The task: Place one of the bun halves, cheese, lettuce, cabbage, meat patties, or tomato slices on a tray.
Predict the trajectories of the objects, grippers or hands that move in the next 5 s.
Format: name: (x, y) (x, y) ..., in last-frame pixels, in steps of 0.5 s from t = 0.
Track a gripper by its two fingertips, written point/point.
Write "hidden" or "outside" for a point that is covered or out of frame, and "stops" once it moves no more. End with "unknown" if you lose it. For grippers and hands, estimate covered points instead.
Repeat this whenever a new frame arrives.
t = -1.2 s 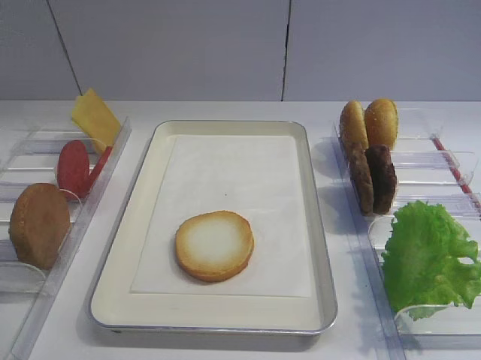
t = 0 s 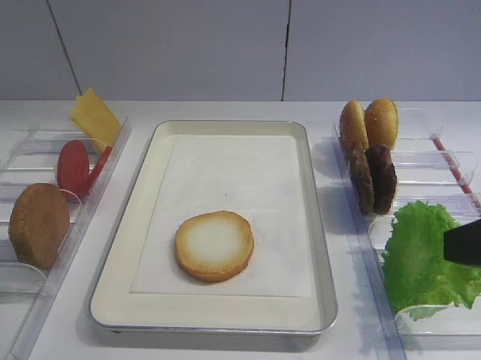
green lettuce leaf: (419, 256) (417, 256) (415, 256) (413, 256) (409, 240) (405, 224) (316, 219) (194, 219) (176, 242) (190, 244) (206, 241)
robot's right gripper: (465, 250)/outside (430, 232)/(473, 246) (416, 222)/(454, 235) (417, 217)/(441, 225) (430, 223)/(436, 225) (436, 186)/(440, 188) (330, 164)/(334, 165) (195, 169)/(200, 170) (176, 195)/(180, 196) (205, 205)/(209, 205) (228, 208)/(233, 207)

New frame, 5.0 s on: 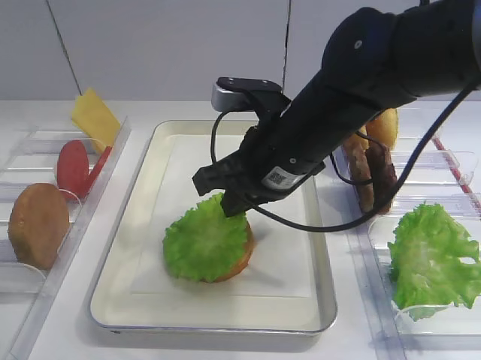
robot's right gripper: (228, 208)/(233, 207) (234, 218)/(239, 217) (227, 221)/(248, 215) (239, 200)/(270, 188) (295, 207)/(332, 192) (343, 210)/(384, 192) outside outside stops

